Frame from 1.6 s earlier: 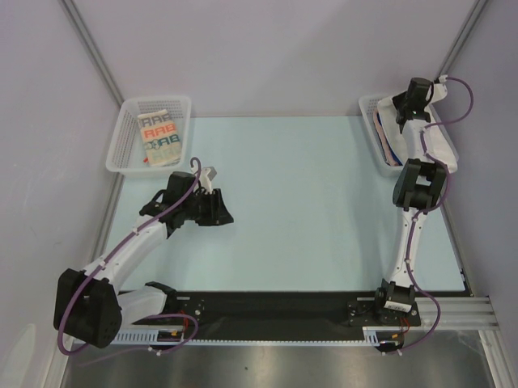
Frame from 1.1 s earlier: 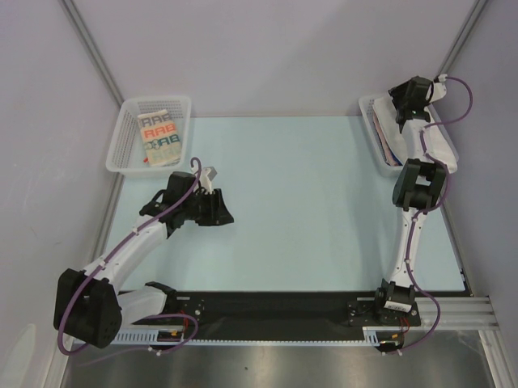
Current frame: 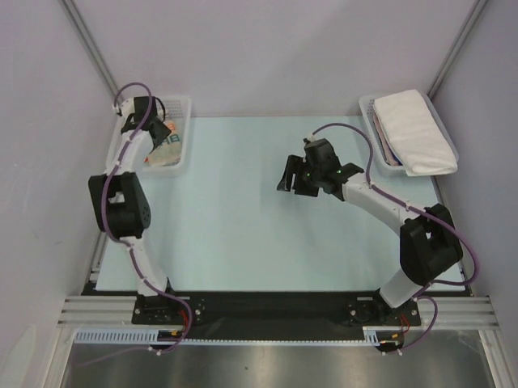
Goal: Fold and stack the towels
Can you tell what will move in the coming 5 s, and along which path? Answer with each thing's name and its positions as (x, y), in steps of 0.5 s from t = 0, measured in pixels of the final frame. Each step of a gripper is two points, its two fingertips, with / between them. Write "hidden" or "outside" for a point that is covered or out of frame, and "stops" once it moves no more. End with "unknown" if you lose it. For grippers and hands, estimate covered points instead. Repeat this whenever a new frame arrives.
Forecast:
striped RABBIT print towel: (160, 138) (160, 138) (160, 138) (178, 122) (228, 152) (264, 208) (255, 218) stops
robot's left gripper: (153, 146)/(162, 136) (159, 161)/(167, 153) (163, 156)/(163, 156) (160, 97)/(160, 97) (241, 122)/(241, 122) (222, 214)/(231, 210) (240, 241)/(246, 238) (249, 256)/(258, 250) (254, 256)/(264, 250) stops
robot's right gripper: (279, 188)/(295, 191) (278, 197)/(294, 199) (278, 197)/(293, 199) (277, 195)/(292, 197) (295, 173)/(310, 177) (310, 195)/(326, 199) (302, 212)/(315, 214) (296, 204)/(308, 205) (296, 201)/(302, 202) (300, 200)/(301, 201) (302, 203)/(303, 203)

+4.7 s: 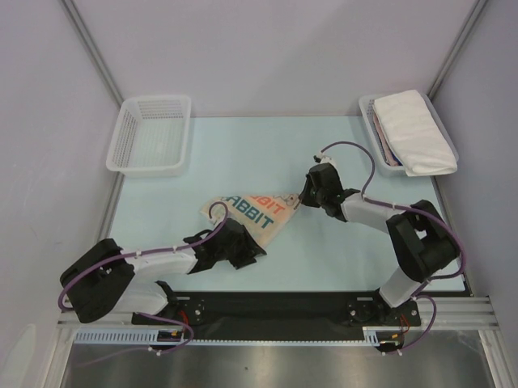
striped RABBIT print towel: (254, 217) (256, 220) (258, 222) (260, 224) (261, 224) (265, 221) (270, 217) (282, 184) (287, 185) (290, 191) (292, 195)
robot's left gripper: (256, 259)/(265, 252) (256, 257)/(264, 251) (246, 258)/(255, 251) (247, 257)/(254, 253) (250, 251)/(250, 251) (250, 234)/(250, 234) (245, 217)/(245, 217) (250, 147)/(250, 147) (247, 184)/(247, 184) (254, 215)/(264, 212) (251, 199)/(264, 199)
robot's right gripper: (301, 197)/(302, 197) (304, 207)/(305, 207) (309, 211)/(310, 211) (309, 214)/(310, 214) (310, 215)/(311, 215) (312, 210)/(312, 210) (311, 197)/(312, 197) (308, 143)/(309, 143) (315, 178)/(316, 179) (318, 219)/(319, 219) (321, 216)/(322, 217)

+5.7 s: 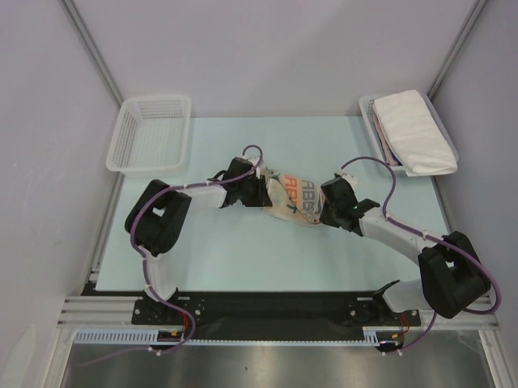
striped RABBIT print towel: (294, 198) (292, 199) (290, 193) (291, 162) (284, 123) (279, 120) (277, 162) (276, 198) (277, 214) (276, 219) (276, 220)
robot's left gripper: (267, 205)/(271, 205) (267, 212)/(267, 212) (260, 206)/(260, 206) (247, 115)/(247, 115) (250, 66)/(250, 66) (239, 66)/(239, 66) (244, 174)/(244, 174) (235, 237)/(235, 237) (233, 260)/(233, 260) (229, 273)/(235, 270) (235, 190)/(245, 186)
robot's right gripper: (323, 218)/(325, 218) (324, 219)/(325, 220) (326, 200)/(326, 200) (333, 121)/(333, 121) (326, 61)/(327, 61) (327, 68)/(328, 68) (326, 170)/(327, 170) (318, 240)/(319, 240) (313, 270)/(313, 270) (315, 276)/(328, 278) (320, 184)/(335, 192)

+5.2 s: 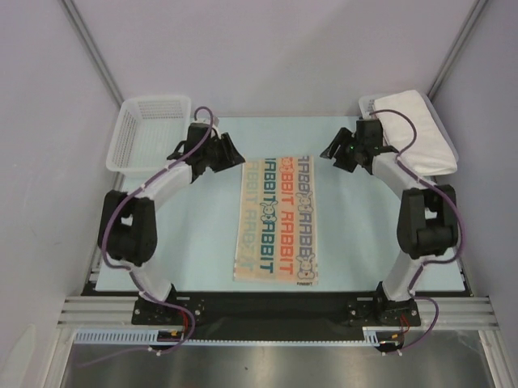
striped RABBIT print towel: (276, 220) (276, 220) (276, 220) (277, 219) (277, 219) (276, 217) (276, 216) (276, 220) (275, 229) stops
robot's left gripper: (234, 164)/(244, 161) (237, 165)/(246, 160) (245, 161)/(251, 156) (246, 162)/(251, 157) (239, 164)/(245, 158) (247, 161)/(249, 159) (251, 150)/(251, 150) (241, 170)/(241, 170) (229, 206)/(237, 202) (246, 174)/(252, 172) (260, 187)/(266, 186)
robot's right gripper: (321, 156)/(334, 164) (308, 158)/(319, 166) (307, 157)/(315, 164) (309, 157)/(309, 157) (309, 158)/(309, 158) (309, 158)/(309, 158) (312, 152)/(312, 152) (310, 168)/(310, 168) (317, 203)/(326, 206) (317, 188)/(321, 189) (282, 182)/(285, 182)

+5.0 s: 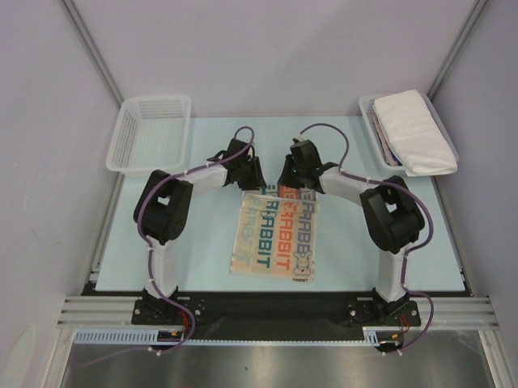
robot's left gripper: (260, 188)/(266, 187) (259, 189)/(264, 188) (259, 189)/(263, 188) (252, 183)/(263, 180) (231, 200)/(242, 196) (233, 225)/(243, 220) (239, 226)/(248, 222) (239, 229)/(249, 224) (241, 229)/(248, 226) (243, 226)/(248, 223) (244, 223)/(245, 223)
robot's right gripper: (280, 182)/(282, 183) (274, 194)/(276, 194) (271, 220)/(273, 220) (293, 212)/(296, 212) (322, 220)/(326, 222) (317, 224)/(322, 226) (315, 225)/(320, 227) (314, 226)/(319, 228) stops

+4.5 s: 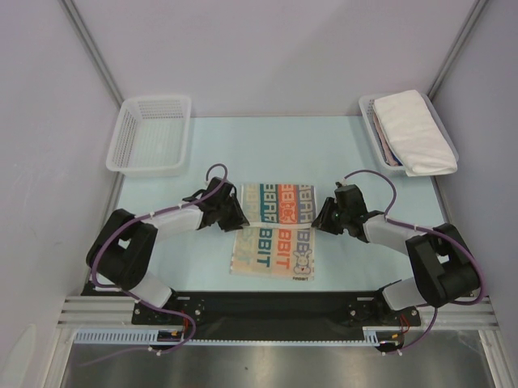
striped RABBIT print towel: (275, 231) (275, 231) (275, 231) (275, 232) (274, 235) (274, 238) (274, 240) (273, 242) stops
robot's left gripper: (243, 226)/(248, 223) (244, 223)/(245, 223) (245, 220)/(245, 220) (243, 213)/(243, 213) (238, 228)/(238, 228) (234, 245)/(234, 245) (232, 253)/(232, 253) (231, 259)/(231, 259) (230, 263)/(230, 263) (231, 261)/(231, 261) (230, 252)/(230, 252)
robot's right gripper: (312, 225)/(317, 226) (314, 225)/(315, 226) (316, 225)/(316, 225) (315, 223)/(315, 223) (311, 238)/(311, 238) (313, 251)/(313, 251) (314, 266)/(314, 266) (312, 271)/(312, 271) (313, 271)/(313, 271) (315, 271)/(315, 271) (315, 261)/(315, 261)

